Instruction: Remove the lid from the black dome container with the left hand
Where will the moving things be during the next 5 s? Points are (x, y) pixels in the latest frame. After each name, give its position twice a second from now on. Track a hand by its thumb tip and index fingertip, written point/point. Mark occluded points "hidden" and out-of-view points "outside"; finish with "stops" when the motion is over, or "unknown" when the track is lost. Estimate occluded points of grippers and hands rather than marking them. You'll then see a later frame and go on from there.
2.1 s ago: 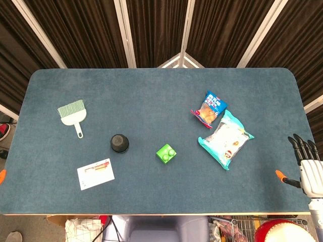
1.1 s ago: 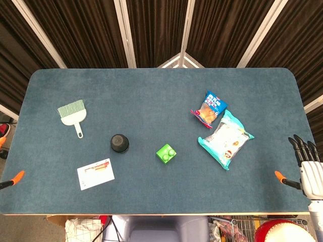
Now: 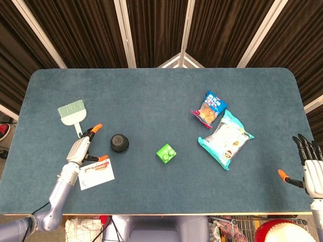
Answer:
black dome lid: (120, 143) (120, 143) (120, 143) (120, 143) (120, 143) (120, 144) (120, 143) (118, 139) (113, 129) (108, 121) (107, 122)
black round container base: (120, 144) (120, 144) (120, 144) (120, 144) (120, 145) (121, 145) (120, 145) (119, 141) (114, 130) (110, 122) (109, 123)
left robot hand: (108, 156)/(102, 125) (118, 158)/(113, 126) (121, 158)/(116, 127) (123, 157)/(118, 126) (123, 156)/(118, 126) (124, 155)/(118, 125) (123, 155)/(118, 126) (122, 151)/(117, 121) (118, 142)/(114, 108) (115, 135)/(109, 100) (114, 135)/(107, 103)
right robot hand: (279, 170)/(293, 137) (278, 169)/(292, 136) (277, 170)/(291, 136) (275, 170)/(289, 137) (274, 171)/(287, 138) (272, 171)/(283, 138) (270, 172)/(281, 138) stops

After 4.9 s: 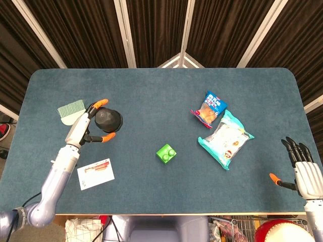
black dome lid: (108, 120) (104, 130) (108, 119) (108, 131) (112, 135) (114, 137) (112, 138) (114, 138) (113, 138) (113, 136) (115, 139)
black round container base: (110, 121) (105, 130) (111, 120) (110, 133) (113, 136) (115, 138) (113, 139) (114, 140) (114, 140) (113, 138) (116, 141)
left robot hand: (115, 133)/(107, 100) (110, 141)/(104, 113) (117, 134)/(111, 99) (114, 143)/(110, 115) (117, 146)/(112, 120) (118, 148)/(114, 123) (116, 148)/(112, 124) (118, 148)/(116, 125) (117, 148)/(115, 124) (116, 143)/(113, 121) (118, 146)/(116, 124)
right robot hand: (270, 173)/(282, 140) (267, 173)/(278, 139) (266, 173)/(277, 140) (266, 173)/(276, 140) (265, 174)/(275, 140) (263, 174)/(273, 140) stops

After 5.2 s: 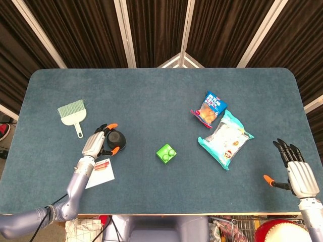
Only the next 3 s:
black dome lid: (116, 140) (114, 141) (120, 136) (129, 135) (137, 137) stops
left robot hand: (119, 147)/(118, 125) (117, 149)/(116, 127) (123, 143)/(122, 123) (133, 142)/(132, 123) (139, 148)/(138, 124) (130, 153)/(128, 121) (58, 160)/(44, 129)

